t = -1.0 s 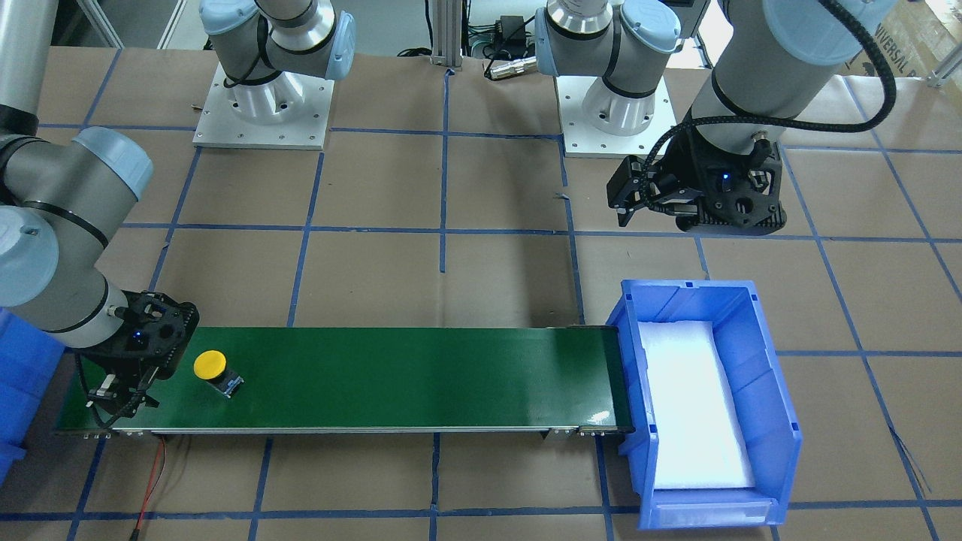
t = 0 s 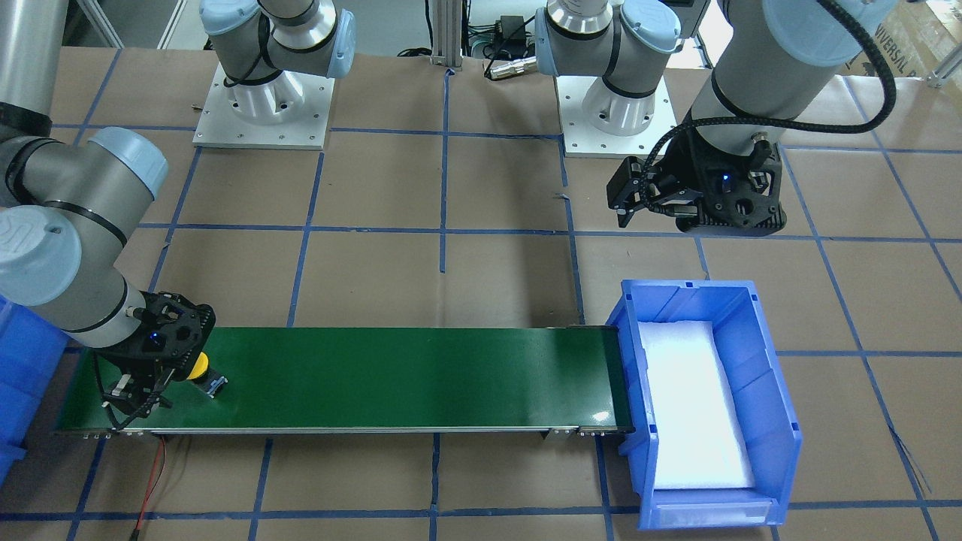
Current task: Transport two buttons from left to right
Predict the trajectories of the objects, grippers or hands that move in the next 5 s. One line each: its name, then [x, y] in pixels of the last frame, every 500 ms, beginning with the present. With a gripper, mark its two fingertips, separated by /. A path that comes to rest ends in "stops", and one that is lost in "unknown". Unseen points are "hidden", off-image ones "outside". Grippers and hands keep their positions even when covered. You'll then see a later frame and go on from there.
robot's right gripper: [198, 342]/[169, 399] [201, 342]/[172, 399] [199, 345]/[172, 401] [185, 364]/[172, 389] [79, 373]/[63, 398] outside outside outside outside outside outside

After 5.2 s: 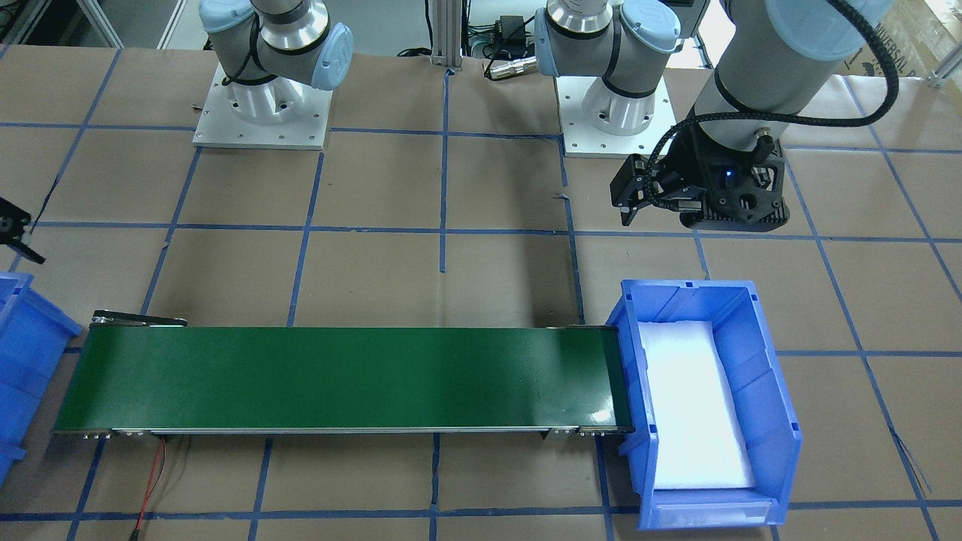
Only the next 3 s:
robot's right gripper: [35, 262]/outside [169, 244]/[94, 298] [251, 241]/[170, 266] [267, 211]/[187, 216] [262, 199]/[181, 197] stops

